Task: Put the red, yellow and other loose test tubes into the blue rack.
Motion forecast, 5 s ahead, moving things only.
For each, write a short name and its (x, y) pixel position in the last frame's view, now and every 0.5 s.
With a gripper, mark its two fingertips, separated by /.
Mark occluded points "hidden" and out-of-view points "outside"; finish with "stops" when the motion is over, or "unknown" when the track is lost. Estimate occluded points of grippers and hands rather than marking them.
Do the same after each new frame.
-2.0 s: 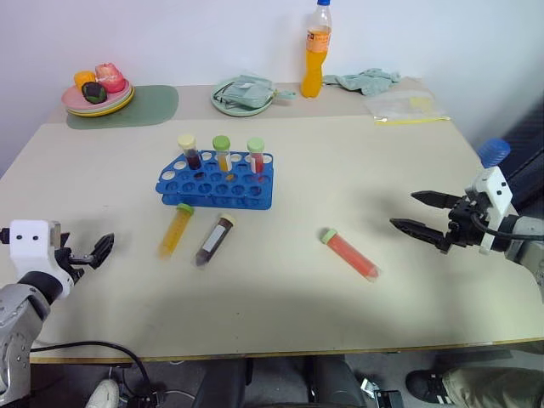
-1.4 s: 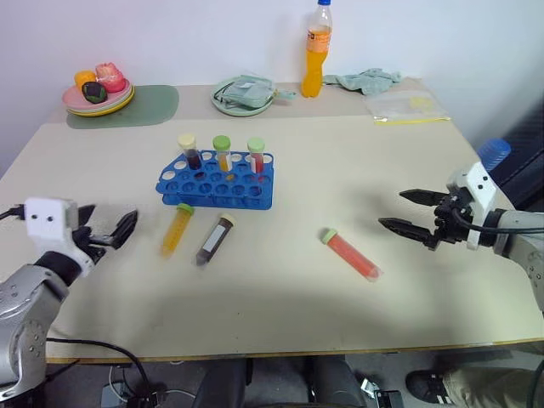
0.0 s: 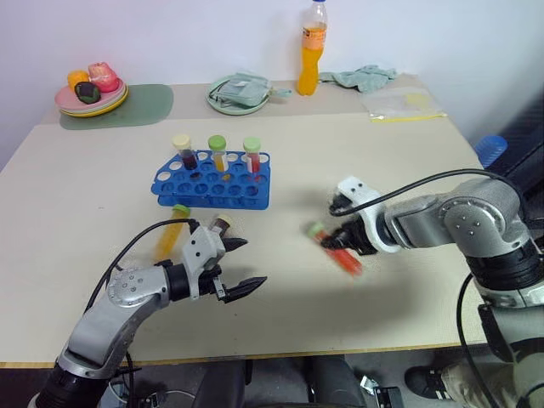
red test tube with light green cap: (335, 249) (246, 170) (232, 164) (235, 166) (237, 169) (241, 173) (246, 182) (241, 183) (246, 182) stops
yellow test tube with green cap: (172, 232) (168, 232) (166, 233) (164, 234) (164, 234) (164, 234) (167, 232) (163, 235) (167, 233) (157, 224) (133, 197)
left gripper: (267, 277)/(248, 241) (206, 228)/(178, 208) (186, 219)/(154, 203) (185, 222)/(153, 206) (187, 220)/(154, 204) (188, 220)/(156, 204) (178, 219)/(144, 206) (194, 207)/(159, 192) (180, 224)/(155, 212) (164, 221)/(152, 217) (141, 195)/(125, 193)
right gripper: (320, 244)/(332, 234) (235, 159)/(251, 153) (221, 152)/(237, 147) (224, 155)/(240, 149) (227, 158)/(242, 152) (224, 164)/(246, 152) (221, 139)/(258, 115) (276, 212)/(296, 174) (276, 243)/(290, 202) (276, 253)/(289, 211) (274, 256)/(287, 214)

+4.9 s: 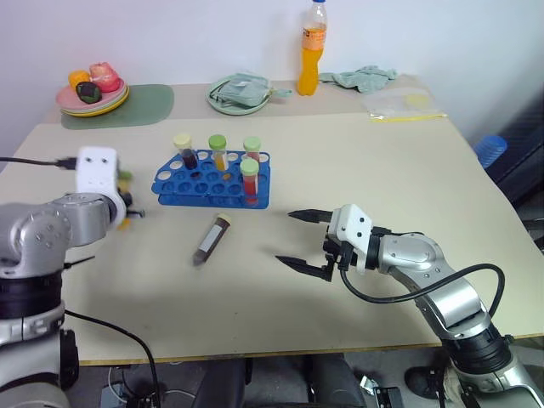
yellow test tube with green cap: (124, 201) (168, 183) (211, 165) (220, 166) (217, 179) (216, 179) (215, 179) (221, 179) stops
dark brown test tube with cream cap: (211, 241) (212, 241) (213, 241) (213, 241) (213, 241) (211, 241) (210, 241) (164, 184) (156, 146) (176, 157) (188, 163)
left gripper: (132, 199)/(116, 196) (176, 182)/(160, 180) (220, 164)/(203, 163) (232, 161)/(208, 160) (238, 175)/(192, 168) (232, 222)/(195, 210) (223, 239)/(202, 229) (174, 175)/(155, 171) (165, 133)/(143, 132) (185, 143)/(165, 142) (202, 154)/(176, 150)
right gripper: (275, 256)/(287, 214) (273, 254)/(287, 214) (271, 253)/(287, 214) (271, 251)/(287, 214) (273, 250)/(290, 212) (283, 249)/(296, 208) (282, 255)/(295, 212) (275, 256)/(288, 212) (269, 252)/(282, 209) stops

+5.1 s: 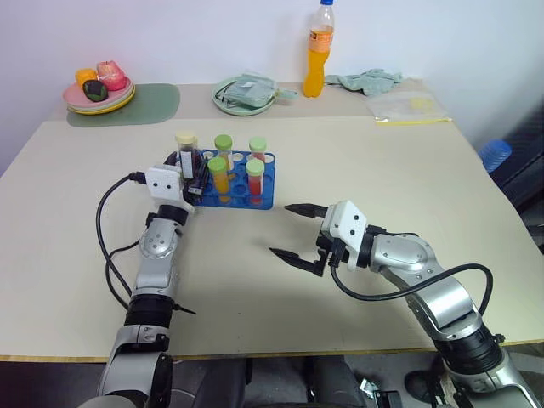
dark brown test tube with cream cap: (189, 163) (184, 163) (184, 162) (182, 161) (190, 170) (192, 172) (193, 172) (197, 169) (180, 190) (157, 217) (164, 242)
left gripper: (205, 156)/(175, 151) (193, 155)/(150, 154) (196, 161)/(160, 159) (194, 167)/(173, 164) (199, 171)/(177, 163) (196, 173)/(175, 164) (201, 179)/(183, 165) (202, 177)/(188, 166) (182, 203)/(164, 193) (156, 236)/(135, 227) (165, 247)/(143, 232)
right gripper: (269, 248)/(285, 207) (276, 235)/(294, 195) (278, 240)/(295, 200) (275, 246)/(292, 205) (274, 247)/(291, 207) (273, 248)/(290, 207) (272, 248)/(289, 207) (272, 247)/(289, 207) (272, 248)/(288, 208) stops

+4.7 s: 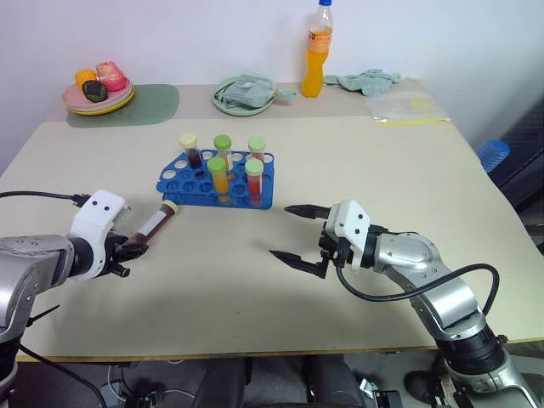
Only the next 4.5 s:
dark brown test tube with cream cap: (152, 224) (172, 254) (190, 280) (181, 274) (172, 268) (154, 245) (165, 196) (175, 159) (178, 169) (181, 179)
left gripper: (149, 247)/(128, 237) (177, 247)/(153, 228) (198, 264)/(174, 234) (192, 264)/(173, 240) (186, 264)/(172, 246) (169, 241)/(158, 231) (177, 185)/(160, 182) (184, 143)/(162, 145) (194, 150)/(163, 149) (205, 157)/(164, 152)
right gripper: (269, 251)/(284, 209) (269, 250)/(284, 209) (269, 249)/(285, 209) (269, 257)/(283, 215) (270, 265)/(281, 222) (271, 271)/(280, 226) (270, 261)/(282, 218) (269, 252)/(285, 213) stops

